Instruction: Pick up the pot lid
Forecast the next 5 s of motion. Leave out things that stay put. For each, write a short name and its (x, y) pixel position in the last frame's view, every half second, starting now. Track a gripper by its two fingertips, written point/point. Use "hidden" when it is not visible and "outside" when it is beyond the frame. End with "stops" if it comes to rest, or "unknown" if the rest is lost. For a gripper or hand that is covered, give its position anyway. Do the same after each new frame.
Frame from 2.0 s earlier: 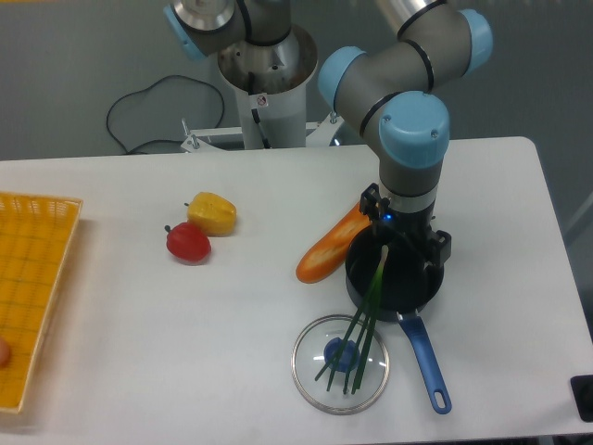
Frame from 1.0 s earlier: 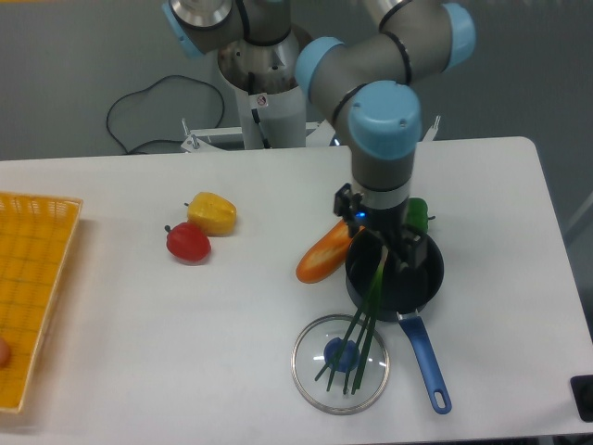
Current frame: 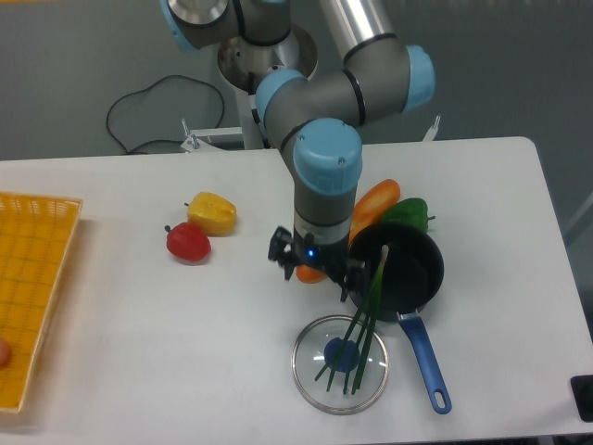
green onion: (361, 325) (361, 325) (361, 325) (361, 325) (367, 326) (375, 326) (379, 327) stops
gripper: (342, 289)/(292, 270) (341, 332)/(287, 315) (327, 337)/(276, 321) (327, 342)/(277, 325) (342, 344)/(293, 328) (352, 348)/(303, 332) (362, 351)/(311, 336) (363, 356)/(313, 341) (366, 355)/(316, 340) (357, 350)/(308, 335) (338, 349)/(290, 332)

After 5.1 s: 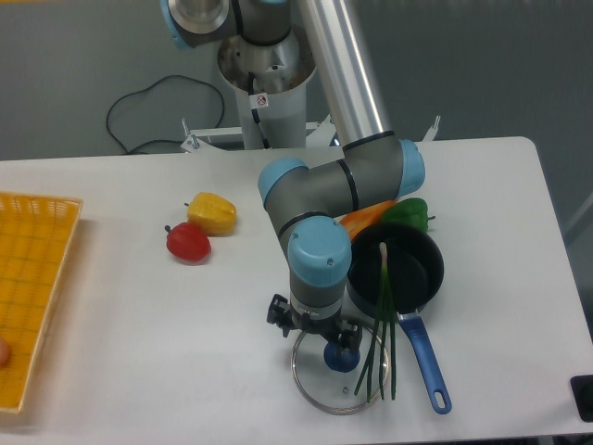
glass pot lid with blue knob: (340, 363) (340, 363) (340, 363) (340, 363) (340, 363) (339, 363) (335, 362) (333, 361) (324, 359) (312, 353) (299, 344)
gripper: (337, 349)/(288, 332) (350, 353)/(301, 336) (358, 356)/(309, 340) (365, 357)/(316, 341) (364, 359)/(315, 344) (364, 359)/(315, 344) (356, 358)/(320, 348) (355, 357)/(321, 348) (346, 355)/(311, 346) (331, 349)/(296, 338) (320, 338)/(285, 326)

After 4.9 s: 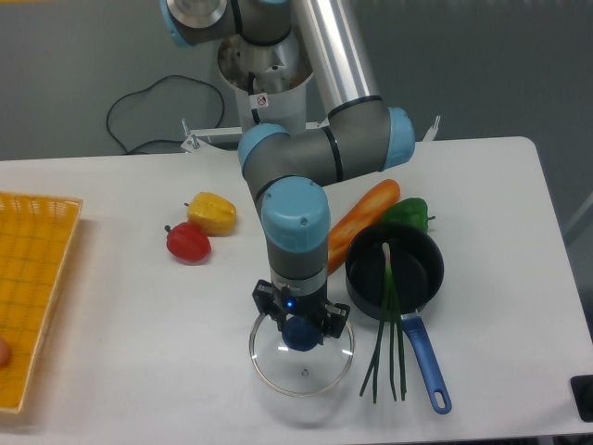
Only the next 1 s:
glass pot lid with blue knob: (301, 347) (292, 336) (290, 332)
gripper: (320, 338)/(285, 327) (309, 329)/(274, 316) (308, 327)/(274, 312)

